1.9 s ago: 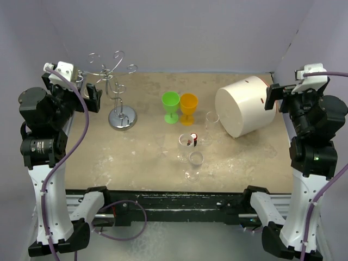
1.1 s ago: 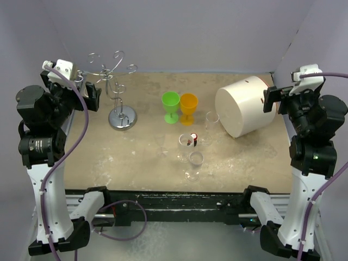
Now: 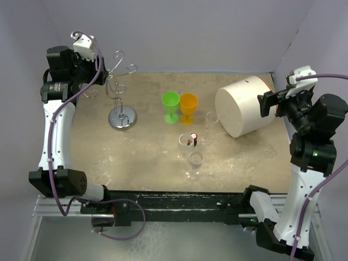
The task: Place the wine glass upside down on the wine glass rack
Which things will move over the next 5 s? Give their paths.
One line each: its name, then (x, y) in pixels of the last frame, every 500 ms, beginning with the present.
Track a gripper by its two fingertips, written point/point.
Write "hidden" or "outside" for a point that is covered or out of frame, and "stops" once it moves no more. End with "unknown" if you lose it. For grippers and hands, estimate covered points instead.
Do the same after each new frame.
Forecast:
chrome wire wine glass rack: (114, 96) (114, 96) (113, 95) (116, 99) (118, 102) (121, 106) stops
robot's left gripper: (94, 69)/(108, 73) (100, 66)/(107, 68) (106, 68)/(106, 68) (110, 71)/(110, 71) (112, 78)/(112, 78) (115, 81)/(115, 81) (116, 82)/(120, 83) (107, 78)/(124, 85) (93, 75)/(115, 83) (91, 74)/(113, 83) (90, 74)/(112, 83)
robot's right gripper: (259, 95)/(286, 86) (258, 96)/(284, 87) (258, 97)/(284, 88) (256, 97)/(282, 87) (255, 97)/(280, 87) (244, 99)/(265, 88) (226, 111)/(243, 98) (219, 117)/(232, 105) (215, 113)/(224, 106) (214, 114)/(219, 110) (215, 114)/(218, 112)

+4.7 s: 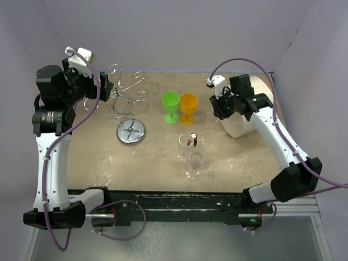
clear champagne flute: (209, 128) (210, 127) (212, 125) (216, 114) (218, 88) (206, 55) (193, 51) (188, 53) (186, 57) (164, 48) (125, 28)
robot's left gripper: (90, 74)/(113, 83) (89, 75)/(111, 82) (86, 74)/(109, 81) (82, 71)/(105, 77) (89, 58)/(110, 65) (121, 52)/(137, 59) (151, 56)/(160, 59) (162, 60)/(165, 61) (163, 62)/(163, 62) (144, 52)/(144, 52) (91, 30)/(91, 30)
robot's right gripper: (214, 115)/(218, 111) (215, 114)/(217, 112) (217, 114)/(217, 113) (222, 111)/(222, 111) (234, 74)/(234, 74) (227, 44)/(227, 44) (216, 38)/(216, 38) (212, 40)/(213, 40) (210, 45)/(210, 45) (209, 54)/(222, 41) (218, 55)/(236, 40)

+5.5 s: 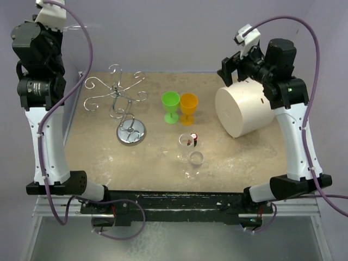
clear champagne flute: (75, 31) (87, 66) (97, 78) (107, 88) (112, 90) (118, 88) (120, 86) (120, 88) stops
robot's left gripper: (40, 31)/(40, 31) (73, 50)/(73, 50) (86, 57)/(86, 57) (97, 63)/(97, 63) (106, 63)/(106, 63) (110, 58)/(110, 58) (108, 60)/(108, 60) (107, 65)/(107, 65) (108, 68)/(108, 69) (108, 70)/(109, 72) (107, 69)/(109, 74)
robot's right gripper: (218, 71)/(237, 57) (220, 87)/(239, 74) (225, 87)/(244, 74) (226, 88)/(245, 75) (224, 88)/(243, 76) (224, 88)/(242, 76) stops

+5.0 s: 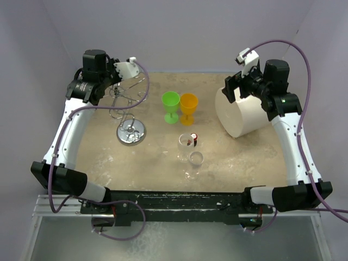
orange plastic wine glass: (188, 108) (188, 108) (188, 108) (188, 108) (188, 108) (188, 108) (188, 108) (188, 108) (188, 108) (188, 108) (197, 92)
robot's left gripper: (107, 69)/(109, 74) (105, 68)/(109, 76) (102, 67)/(108, 78) (98, 64)/(106, 76) (85, 49)/(105, 62) (79, 46)/(106, 57) (83, 50)/(109, 62) stops
robot's right gripper: (223, 90)/(241, 78) (222, 91)/(240, 79) (222, 91)/(239, 79) (222, 91)/(239, 79) (221, 91)/(238, 79) (203, 94)/(216, 80) (187, 103)/(197, 92) (183, 108)/(192, 97) (190, 100)/(198, 93) (193, 101)/(196, 99) (206, 86)/(207, 86)

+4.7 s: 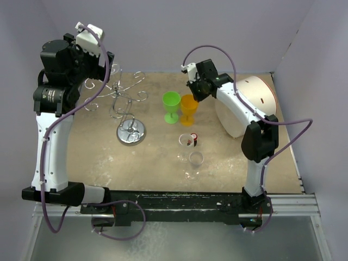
orange plastic wine glass: (189, 109) (201, 84) (210, 57) (207, 42) (196, 47) (185, 57) (184, 61) (166, 56) (135, 46) (87, 48) (44, 57)
robot's left gripper: (86, 52)/(111, 63) (82, 53)/(108, 63) (89, 48)/(114, 58) (123, 49)/(142, 61) (150, 52)/(161, 59) (160, 61)/(164, 62) (162, 63)/(162, 63) (150, 57)/(150, 57) (108, 46)/(108, 46) (58, 45)/(58, 45) (10, 60)/(10, 60)
robot's right gripper: (195, 99)/(196, 98) (211, 78)/(211, 78) (221, 48)/(221, 47) (228, 29)/(229, 28) (210, 39)/(211, 38) (200, 46)/(201, 45) (198, 49)/(199, 49) (194, 65)/(207, 45) (206, 70)/(223, 47) (214, 64)/(232, 48) (219, 61)/(237, 46)

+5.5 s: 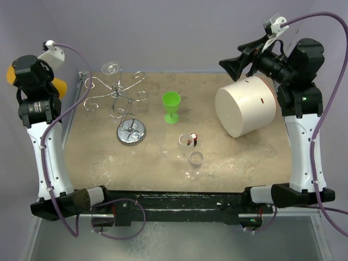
orange plastic wine glass: (39, 83) (65, 92) (85, 100) (95, 102) (98, 99) (98, 94) (96, 93) (95, 96) stops
robot's left gripper: (20, 74)/(20, 74) (61, 82)/(61, 82) (77, 84)/(77, 84) (91, 84)/(91, 84) (94, 81)/(94, 81) (92, 74)/(92, 74) (88, 75)/(88, 75) (87, 80)/(87, 80) (89, 83)/(89, 83) (91, 84)/(91, 86) (93, 82)/(95, 87)
robot's right gripper: (220, 61)/(238, 47) (221, 61)/(238, 49) (222, 61)/(238, 49) (221, 62)/(238, 50) (223, 62)/(239, 51) (223, 62)/(240, 51) (225, 62)/(241, 51) (226, 63)/(242, 52) (229, 63)/(246, 52) (231, 62)/(247, 52) (233, 64)/(249, 54)

